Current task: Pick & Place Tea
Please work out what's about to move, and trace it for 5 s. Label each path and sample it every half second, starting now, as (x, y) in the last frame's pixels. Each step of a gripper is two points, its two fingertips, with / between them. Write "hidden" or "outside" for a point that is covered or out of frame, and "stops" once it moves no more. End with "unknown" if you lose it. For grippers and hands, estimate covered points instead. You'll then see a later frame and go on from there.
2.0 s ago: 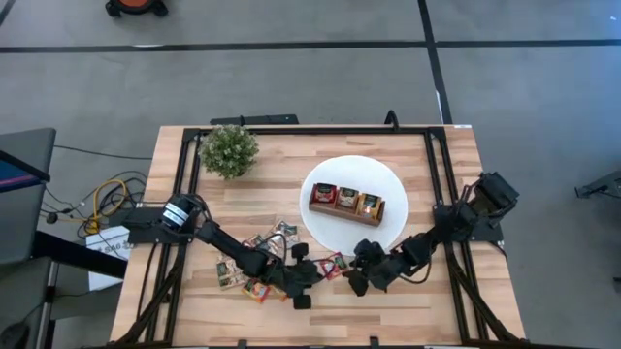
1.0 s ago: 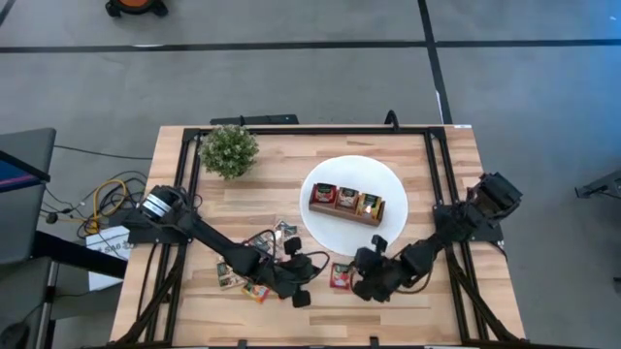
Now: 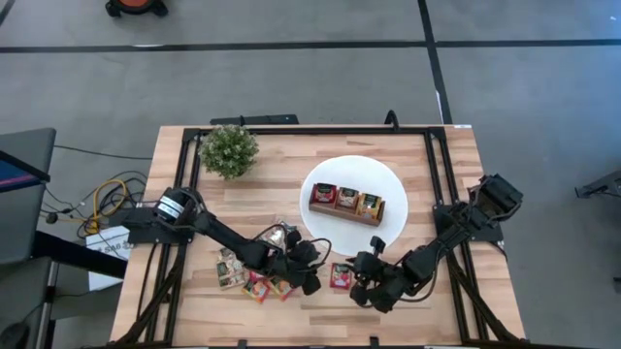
beige tea packet: (288, 237) (291, 237) (293, 237) (295, 238) (296, 238) (301, 242) stops
robot's left gripper: (320, 255)/(324, 263) (323, 254)/(327, 263) (328, 251)/(332, 259) (331, 262)/(333, 271) (332, 260)/(334, 267) (340, 269)/(340, 273) (338, 271)/(338, 271) (335, 274)/(335, 274) (335, 272)/(335, 272) (332, 273)/(333, 287) (338, 272)/(339, 282)
robot's right gripper: (345, 264)/(346, 261) (345, 266)/(348, 259) (355, 284)/(356, 276) (355, 285)/(357, 277) (355, 286)/(356, 278) (355, 287)/(356, 279) (354, 283)/(356, 276) (347, 285)/(349, 275) (344, 281)/(344, 281) stops

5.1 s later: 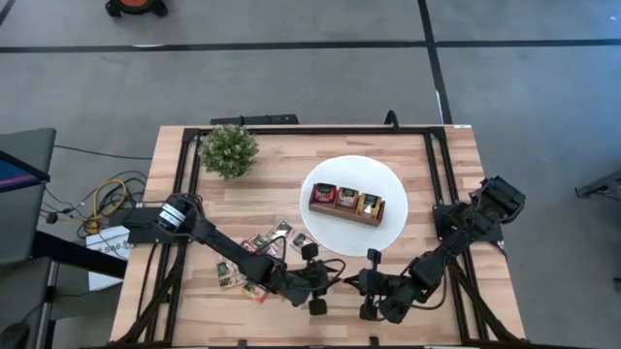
red tea packet: (337, 280) (334, 252) (332, 223) (330, 195) stops
beige tea packet: (304, 244) (304, 244) (304, 244) (304, 244) (304, 244) (304, 244) (304, 244) (304, 244) (304, 244) (312, 254) (315, 258)
robot's left gripper: (338, 273)/(340, 280) (335, 258)/(335, 258) (343, 202)/(343, 202) (333, 188)/(333, 188) (329, 190)/(329, 190) (328, 189)/(331, 194) (321, 195)/(323, 200) (297, 243)/(298, 246) (302, 236)/(304, 238) (329, 269)/(329, 272) (317, 259)/(317, 262)

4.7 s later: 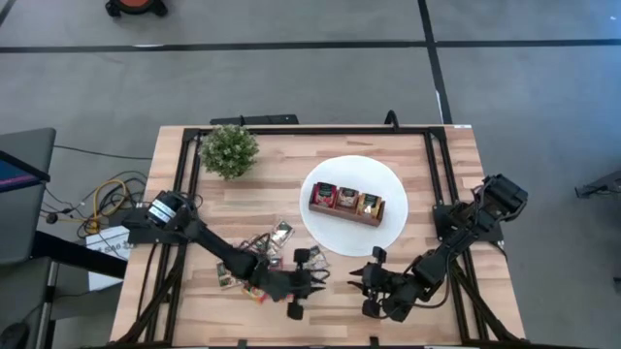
beige tea packet: (315, 258) (315, 258) (322, 265) (323, 269) (323, 272) (322, 275) (323, 277) (327, 271) (331, 272) (334, 272) (337, 271)
robot's left gripper: (326, 283)/(326, 286) (317, 258)/(318, 259) (329, 273)/(329, 273) (324, 281)/(324, 281) (316, 268)/(316, 268) (316, 257)/(316, 257) (315, 255)/(315, 255) (317, 253)/(318, 256) (324, 258)/(328, 271) (335, 266)/(337, 276) (334, 269)/(334, 269)
robot's right gripper: (348, 281)/(349, 274) (341, 282)/(342, 276) (342, 288)/(342, 283) (331, 275)/(333, 269) (323, 267)/(326, 254) (324, 267)/(325, 262) (328, 270)/(328, 270) (335, 269)/(335, 269) (340, 268)/(340, 268) (339, 269)/(339, 269) (339, 279)/(340, 270)

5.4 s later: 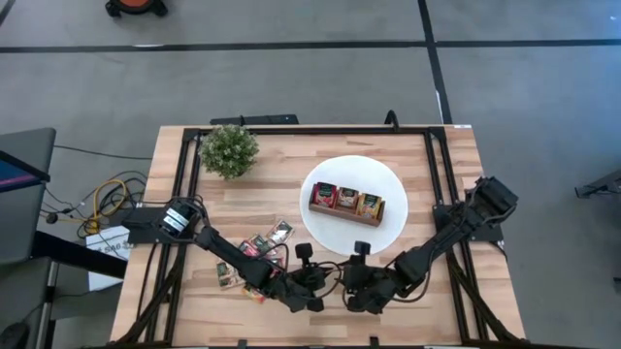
beige tea packet: (336, 269) (342, 260) (343, 202) (344, 200) stops
yellow tea packet: hidden hidden (282, 285) (282, 285) (282, 285) (282, 285) (282, 285) (282, 285) (300, 286) (312, 289) (316, 291)
robot's left gripper: (333, 269)/(333, 269) (325, 262)/(326, 267) (300, 256)/(303, 264) (297, 261)/(301, 268) (297, 261)/(301, 268) (288, 256)/(292, 263) (248, 250)/(254, 260) (253, 259)/(256, 268) (286, 276)/(287, 281) (335, 295)/(335, 299) (309, 311)/(309, 315)
robot's right gripper: (336, 278)/(337, 266) (345, 257)/(345, 256) (351, 204)/(351, 204) (349, 203)/(349, 203) (353, 188)/(357, 180) (345, 247)/(348, 240) (352, 295)/(352, 290) (365, 287)/(366, 282) (363, 287)/(364, 282) (350, 281)/(352, 276) (326, 280)/(329, 268)

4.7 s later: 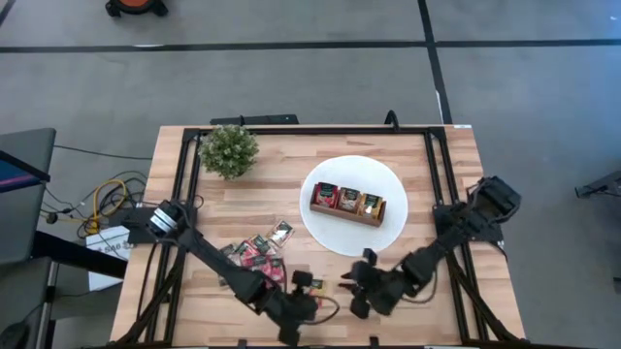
yellow tea packet: (316, 291) (315, 291) (316, 292) (317, 290) (340, 256) (366, 216) (368, 207) stops
robot's left gripper: (317, 309)/(317, 312) (311, 307)/(311, 310) (313, 298)/(312, 302) (314, 297)/(314, 300) (302, 284)/(302, 287) stops
robot's right gripper: (339, 284)/(340, 277) (324, 281)/(328, 269) (319, 296)/(321, 286) (322, 289)/(322, 288) (343, 254)/(343, 254) (380, 204)/(380, 204) (377, 205)/(377, 205) (376, 207)/(377, 202) (374, 204)/(381, 188) (372, 218)/(374, 203) (370, 211)/(371, 205)

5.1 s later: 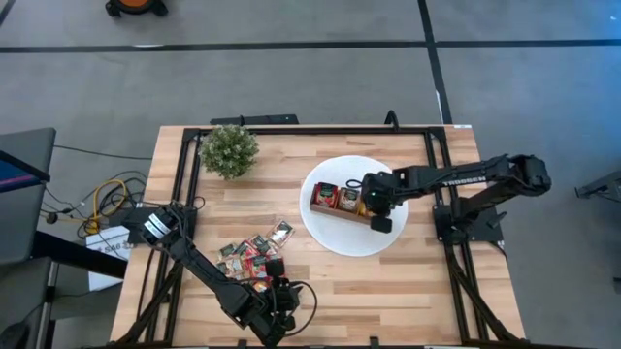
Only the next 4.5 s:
robot's left gripper: (301, 283)/(302, 286) (301, 283)/(302, 286) (301, 283)/(302, 286) (300, 282)/(301, 286) (274, 263)/(276, 267) (217, 260)/(224, 269) (237, 284)/(244, 292) (244, 281)/(249, 286) (247, 281)/(248, 281) (241, 272)/(241, 272)
robot's right gripper: (371, 210)/(371, 208) (374, 197)/(374, 196) (374, 193)/(375, 188) (369, 201)/(372, 189) (349, 285)/(349, 278) (339, 297)/(339, 290) (345, 293)/(345, 287) (358, 293)/(358, 286) stops

